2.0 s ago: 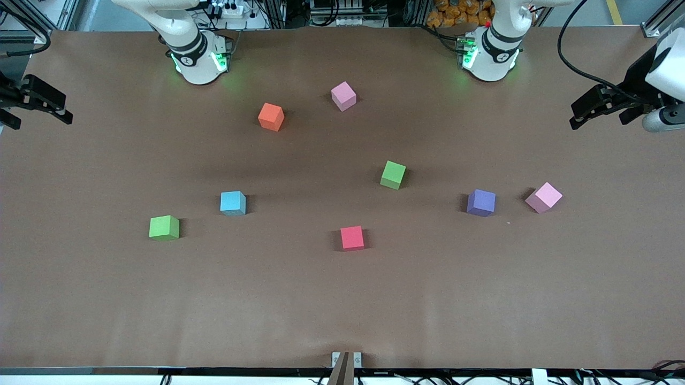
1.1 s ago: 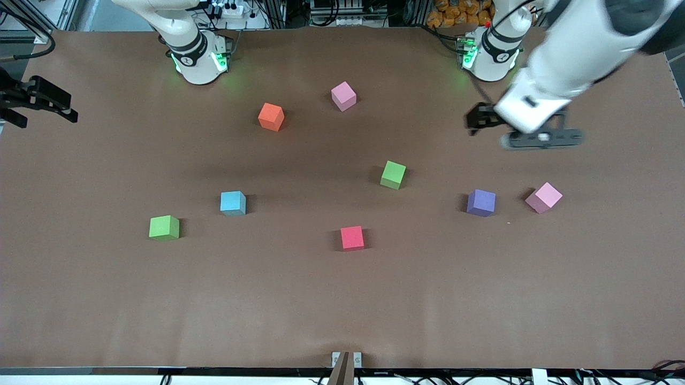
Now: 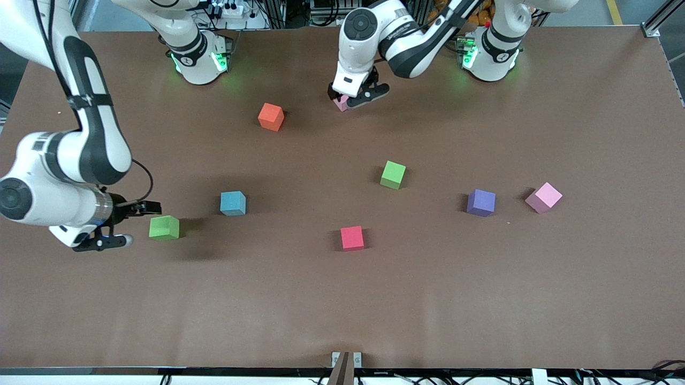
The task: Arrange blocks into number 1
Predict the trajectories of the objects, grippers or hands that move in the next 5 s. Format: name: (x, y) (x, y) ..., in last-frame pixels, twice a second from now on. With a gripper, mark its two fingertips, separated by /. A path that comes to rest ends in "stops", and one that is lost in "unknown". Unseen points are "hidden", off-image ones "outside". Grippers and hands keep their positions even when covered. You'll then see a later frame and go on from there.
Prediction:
green cube: (164, 227) (164, 227) (164, 227) (164, 227) (168, 225) (180, 222) (188, 220) (195, 218) (210, 214) (256, 202) (295, 180)
robot's left gripper: (339, 100)/(365, 89) (335, 98)/(359, 88) (332, 95)/(356, 85) (333, 99)/(356, 90) (336, 97)/(352, 90) (336, 96)/(351, 93) (335, 95)/(350, 94) (335, 94)/(351, 94) (328, 102)/(353, 98) (348, 142)/(375, 134) (400, 182)/(429, 179)
robot's right gripper: (127, 214)/(158, 210) (140, 224)/(169, 220) (147, 231)/(175, 227) (150, 230)/(175, 226) (159, 228)/(176, 225) (169, 221)/(187, 217) (177, 220)/(195, 215) (186, 218)/(204, 215) (197, 216)/(215, 213) (247, 200)/(265, 199) (296, 178)/(313, 178)

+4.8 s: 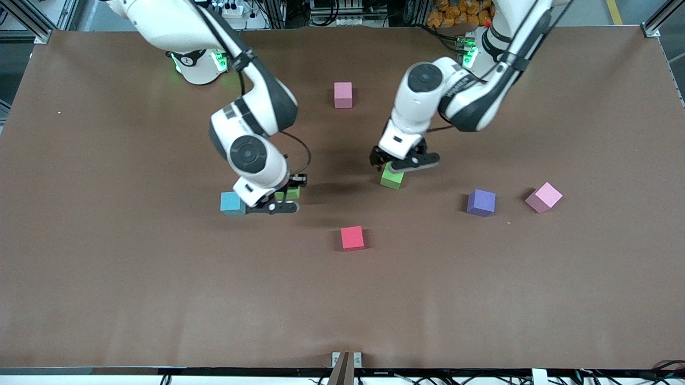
green cube: (287, 189) (310, 163) (334, 137) (342, 124) (343, 120) (345, 115) hidden hidden hidden hidden (344, 113)
purple cube: (481, 202) (481, 202) (481, 202) (481, 202) (481, 202) (479, 203) (474, 202) (467, 198) (459, 194) (418, 171) (369, 145)
robot's left gripper: (381, 170)/(409, 165) (423, 192)/(453, 192) (453, 200)/(484, 206) (470, 203)/(499, 209) (470, 203)/(499, 207) (476, 205)/(495, 208) (461, 204)/(479, 206) (455, 199)/(473, 199) (454, 197)/(471, 196) (409, 174)/(427, 172) (361, 144)/(379, 142)
robot's right gripper: (280, 185)/(298, 185) (317, 157)/(334, 157) (339, 126)/(354, 125) (334, 122)/(349, 122) (335, 119)/(350, 119) (338, 114)/(353, 114) (338, 112)/(353, 112) (336, 109)/(354, 110) (332, 111)/(358, 113) (303, 148)/(331, 153) (249, 184)/(278, 188)

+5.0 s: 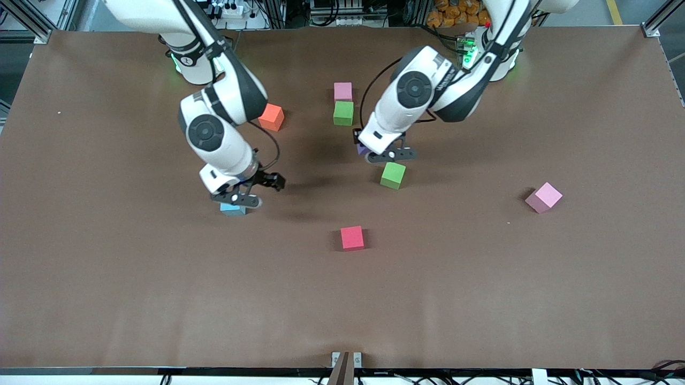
purple cube: (368, 144) hidden hidden hidden hidden hidden (345, 128) stops
light blue cube: (232, 203) (232, 203) (232, 203) (232, 203) (232, 203) (232, 203) (232, 203) (232, 203) (234, 201) (264, 188) (293, 175)
robot's left gripper: (360, 143)/(379, 142) (338, 133)/(355, 131) (339, 133)/(356, 131) (338, 130)/(354, 128) (335, 129)/(356, 127) (326, 133)/(352, 130) (357, 167)/(385, 161) (431, 205)/(461, 201) (507, 216)/(538, 212) (540, 213)/(569, 205) (545, 218)/(569, 202)
robot's right gripper: (248, 185)/(277, 189) (219, 209)/(249, 208) (220, 210)/(249, 207) (216, 212)/(245, 207) (216, 211)/(244, 207) (223, 211)/(251, 204) (219, 213)/(246, 205) (213, 210)/(241, 202) (220, 203)/(243, 198) (244, 198)/(261, 195) (286, 182)/(302, 180)

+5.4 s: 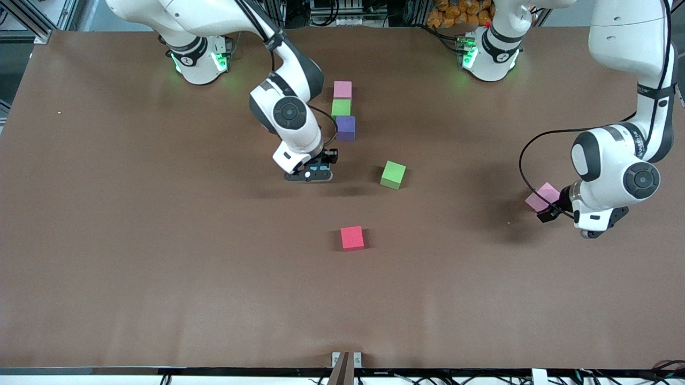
light blue cube: (316, 165) (336, 153) (342, 147) (342, 145) (342, 144) (341, 143) (341, 143) (341, 143) (341, 143) (341, 143) hidden
pink cube: (544, 197) (544, 197) (544, 197) (539, 197) (535, 198) (526, 197) (510, 195) hidden hidden (369, 169) (350, 164)
robot's left gripper: (542, 215)/(563, 197) (541, 211)/(562, 193) (540, 209)/(560, 191) (541, 206)/(554, 195) (540, 207)/(552, 196) (529, 208)/(543, 198) (507, 204)/(523, 196) (442, 191)/(462, 188) (388, 170)/(408, 171) (358, 168)/(376, 170) (341, 162)/(358, 163)
robot's right gripper: (311, 165)/(327, 165) (331, 153)/(347, 153) (338, 145)/(353, 146) (337, 140)/(352, 141) (335, 140)/(351, 141) (331, 141)/(357, 143) (305, 169)/(333, 172) (242, 198)/(271, 200) (183, 206)/(213, 206) (182, 191)/(212, 190) (170, 179)/(202, 177)

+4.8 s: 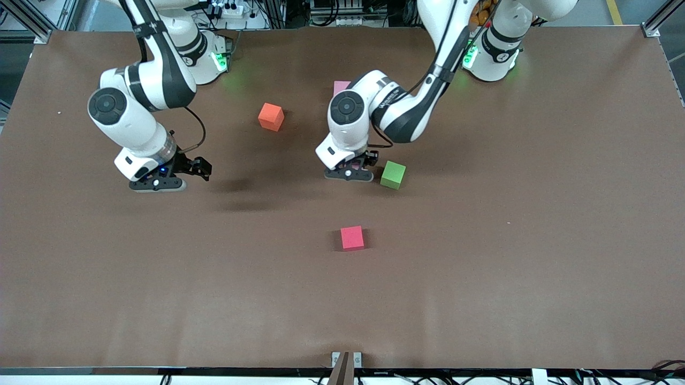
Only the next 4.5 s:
robot's left gripper: (344, 164)/(361, 165) (341, 162)/(357, 163) (337, 162)/(353, 164) (336, 161)/(352, 163) (335, 161)/(350, 163) (335, 162)/(351, 163) (327, 163)/(355, 165) (361, 173)/(395, 170) (455, 182)/(493, 174) (541, 159)/(583, 153)
robot's right gripper: (175, 180)/(206, 179) (148, 172)/(183, 169) (115, 152)/(155, 147) (84, 132)/(130, 123) (55, 131)/(102, 127) (48, 137)/(93, 136) (50, 139)/(95, 138) (33, 139)/(81, 139) stops

